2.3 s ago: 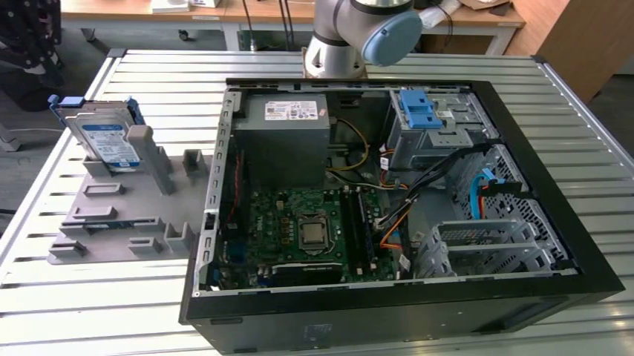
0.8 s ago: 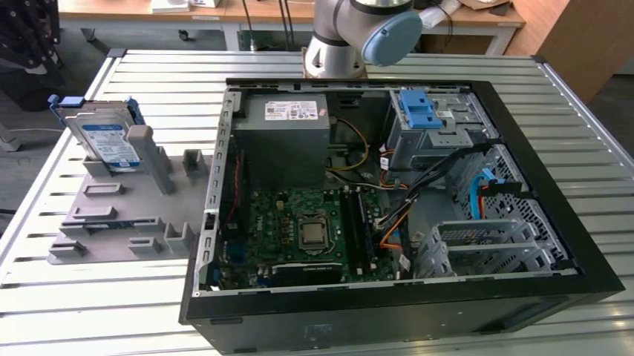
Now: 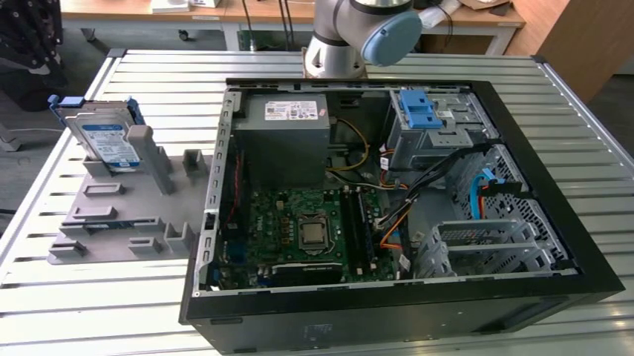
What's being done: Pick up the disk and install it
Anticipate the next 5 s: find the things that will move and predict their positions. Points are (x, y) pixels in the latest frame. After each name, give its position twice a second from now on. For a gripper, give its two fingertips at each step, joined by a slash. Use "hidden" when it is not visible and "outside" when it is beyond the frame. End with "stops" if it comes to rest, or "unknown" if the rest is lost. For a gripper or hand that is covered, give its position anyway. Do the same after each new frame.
gripper: (60, 86)/(60, 86) (61, 86)/(61, 86) (61, 86)/(61, 86) (66, 82)/(59, 89) (72, 77)/(56, 93) (77, 79)/(57, 100) (78, 84)/(61, 106) (80, 89)/(63, 111) (81, 92)/(64, 114) stops

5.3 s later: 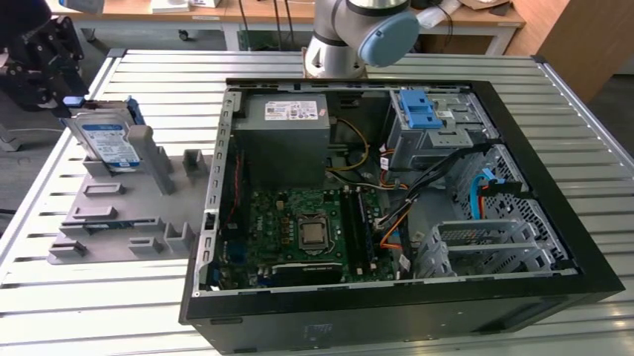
gripper: (81, 95)/(65, 117) (82, 97)/(66, 118) (83, 99)/(67, 120) (85, 101)/(69, 122) (84, 104)/(71, 122) (86, 105)/(73, 123) (86, 107)/(74, 125) stops

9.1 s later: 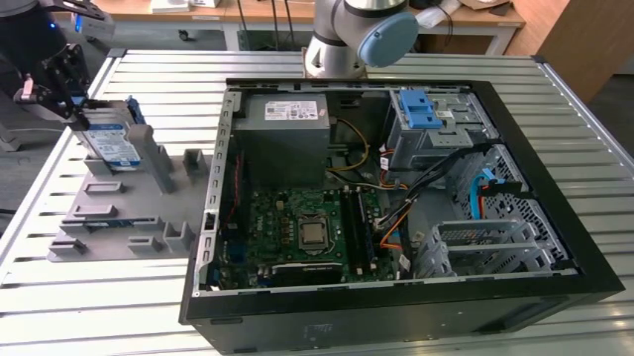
gripper: (88, 118)/(82, 130) (89, 116)/(81, 131) (89, 116)/(81, 131) (88, 118)/(82, 130) (88, 118)/(81, 129) (87, 115)/(80, 127) (85, 113)/(78, 125) (84, 111)/(77, 123) (82, 108)/(75, 120) stops

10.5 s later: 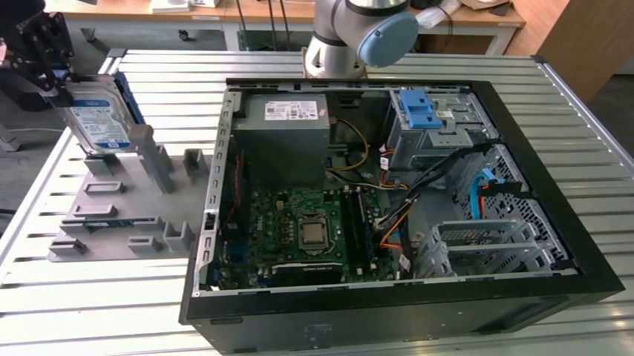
gripper: (73, 94)/(65, 106) (73, 94)/(65, 105) (72, 92)/(64, 104) (71, 91)/(63, 103) (71, 90)/(63, 102) (70, 89)/(62, 101) (69, 88)/(61, 100) (68, 87)/(60, 98) (67, 85)/(59, 97) stops

